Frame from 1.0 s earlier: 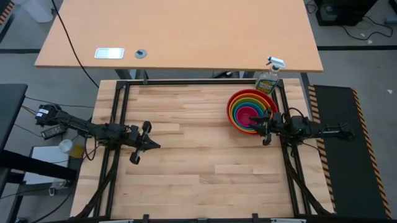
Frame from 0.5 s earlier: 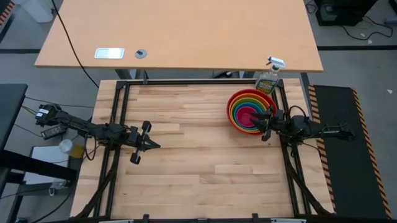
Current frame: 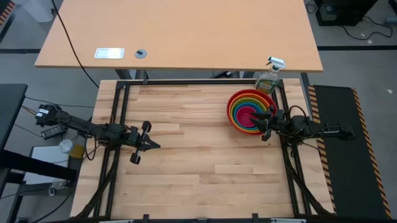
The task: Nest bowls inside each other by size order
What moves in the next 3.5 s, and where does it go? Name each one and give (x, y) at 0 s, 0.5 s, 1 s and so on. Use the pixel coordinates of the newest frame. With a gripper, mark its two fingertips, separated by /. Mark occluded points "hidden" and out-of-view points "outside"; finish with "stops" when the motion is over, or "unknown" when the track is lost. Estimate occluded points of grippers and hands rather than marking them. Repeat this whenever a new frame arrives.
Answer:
robot's left gripper: (160, 147)/(160, 147) (158, 144)/(157, 145) (153, 139)/(153, 139) stops

